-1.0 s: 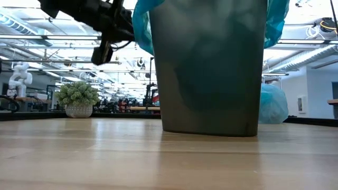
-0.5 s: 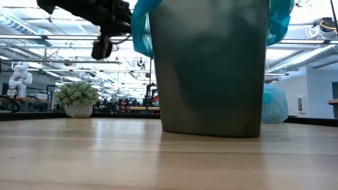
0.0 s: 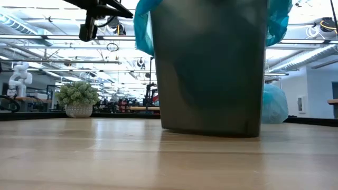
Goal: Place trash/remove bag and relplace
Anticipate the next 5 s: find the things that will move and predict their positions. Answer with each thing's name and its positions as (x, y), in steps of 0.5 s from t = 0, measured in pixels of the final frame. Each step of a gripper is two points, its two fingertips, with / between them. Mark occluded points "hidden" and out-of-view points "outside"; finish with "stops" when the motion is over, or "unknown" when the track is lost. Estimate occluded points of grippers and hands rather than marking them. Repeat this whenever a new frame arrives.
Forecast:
dark grey trash can: (211, 53) (239, 54) (239, 54) (234, 55) (212, 61) (191, 66) (190, 66) (189, 64) stops
blue plastic bin liner: (212, 20) (241, 21) (241, 21) (235, 23) (212, 31) (191, 39) (190, 38) (188, 34) stops
robot's left gripper: (134, 16)/(134, 16) (129, 15)/(129, 15) (122, 1)/(122, 1) outside outside outside outside (103, 0)/(103, 0) outside (129, 8)/(129, 8) (112, 30)/(112, 30)
robot's right gripper: (208, 38)/(208, 38) outside outside outside (238, 5)/(238, 5) outside (199, 52)/(199, 52) (205, 41)/(205, 41) outside outside (252, 27)/(252, 27)

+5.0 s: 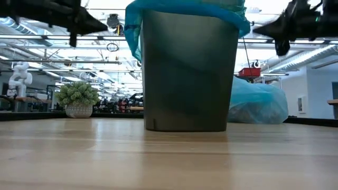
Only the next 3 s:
robot's left gripper: (112, 30)/(112, 30) (105, 44)/(105, 44) (98, 73)/(98, 73) (95, 62)/(95, 62) (91, 63)/(91, 63) stops
robot's right gripper: (252, 27)/(252, 27) (250, 50)/(250, 50) (256, 64)/(256, 64) (257, 62)/(257, 62) (257, 66)/(257, 66) stops

